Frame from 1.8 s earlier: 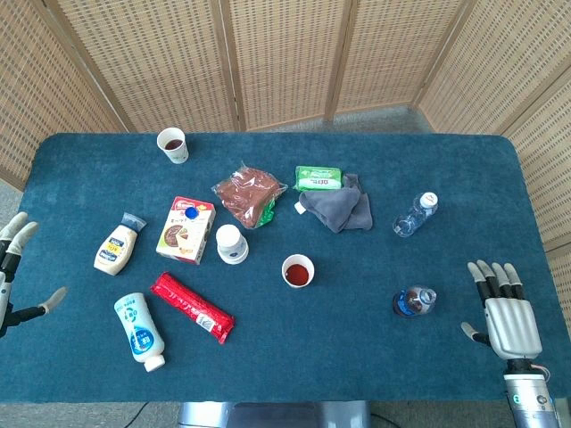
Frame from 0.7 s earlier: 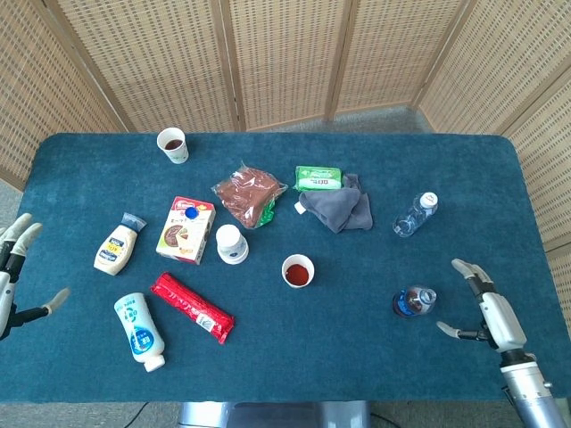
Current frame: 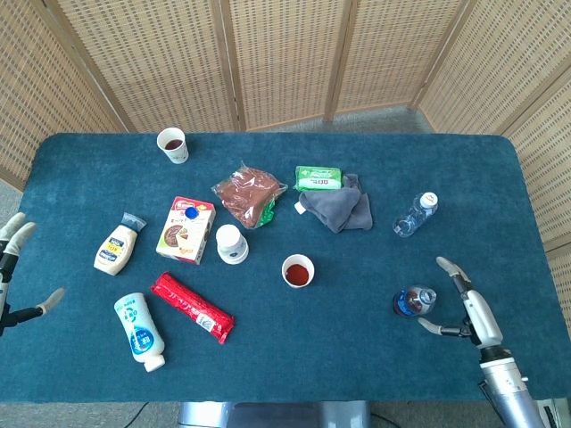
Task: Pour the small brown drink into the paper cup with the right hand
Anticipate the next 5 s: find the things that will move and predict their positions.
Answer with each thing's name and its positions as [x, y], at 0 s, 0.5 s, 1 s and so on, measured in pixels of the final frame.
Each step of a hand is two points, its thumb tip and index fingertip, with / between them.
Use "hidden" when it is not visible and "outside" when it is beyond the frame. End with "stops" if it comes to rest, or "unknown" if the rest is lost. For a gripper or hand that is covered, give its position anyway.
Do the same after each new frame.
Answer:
small cola bottle with blue label: [414, 301] [414, 301] [414, 301] [414, 301] [414, 301] [415, 302] [410, 301] [390, 292] [365, 287] [348, 282] [340, 277]
right robot hand: [420, 319]/[438, 259] [411, 319]/[429, 260] [406, 318]/[424, 261] [395, 318]/[412, 261] [398, 310]/[406, 269] [401, 304]/[403, 276] [396, 299]/[398, 278] [373, 293]/[374, 273] [350, 292]/[347, 271] [335, 288]/[331, 267] [326, 283]/[322, 261]

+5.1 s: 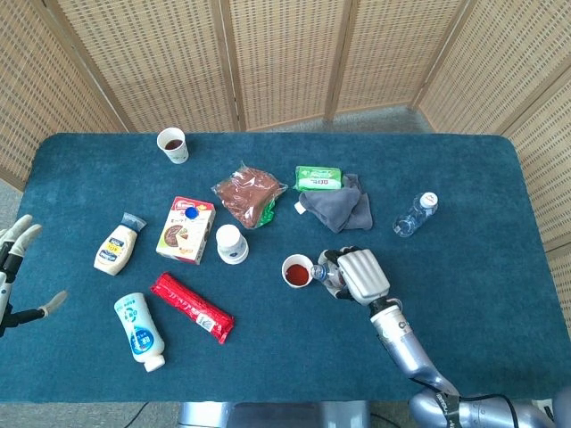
small cola bottle with blue label: [338, 276] [331, 271] [329, 266] [332, 263] [338, 263] [343, 260] [343, 259] [345, 258] [344, 257] [343, 258] [349, 260]
right robot hand: [325, 282]/[320, 260] [319, 277]/[314, 257] [318, 274]/[311, 254] [319, 272]/[311, 252] [325, 272]/[316, 252] [328, 269]/[319, 249] [327, 269]/[318, 248] [327, 269]/[318, 247] [325, 269]/[316, 248] [325, 269]/[316, 247] [333, 268]/[327, 244]

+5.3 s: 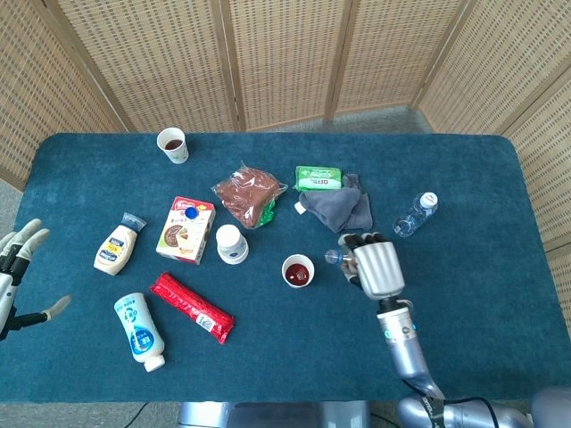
small cola bottle with blue label: [359, 261] [399, 256] [429, 258] [444, 263] [448, 267] stops
left robot hand: [70, 298]/[48, 231] [75, 300]/[56, 234] [78, 301]/[62, 235] [82, 302]/[67, 237] [85, 304]/[73, 239] [89, 306]/[79, 240] stops
right robot hand: [344, 267]/[340, 241] [383, 259]/[385, 236] [412, 254]/[418, 236] [429, 256]/[436, 238] [434, 258]/[442, 242] [434, 261]/[442, 245] [434, 262]/[442, 244] [434, 263]/[449, 237] [431, 266]/[455, 232] [427, 269]/[457, 231] [425, 272]/[461, 229]

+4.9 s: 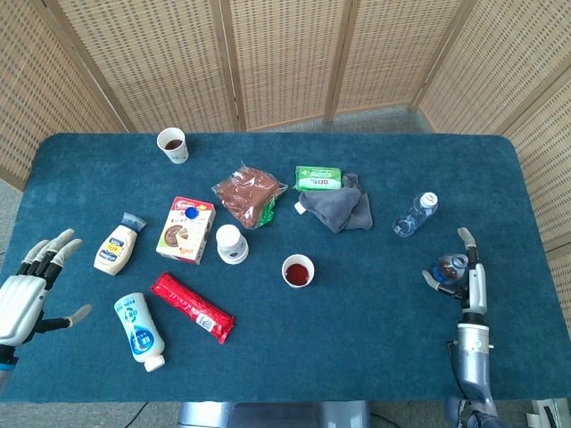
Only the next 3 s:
left robot hand: [91, 307]/[81, 241] [90, 307]/[81, 241] [87, 308]/[77, 241] [85, 309]/[74, 241] [88, 308]/[77, 243] [82, 309]/[69, 246] [69, 317]/[52, 254]
right robot hand: [424, 272]/[459, 229] [428, 271]/[466, 227] [433, 268]/[474, 222] [434, 267]/[477, 212] [427, 282]/[460, 218] [449, 287]/[476, 228] [463, 297]/[485, 239]

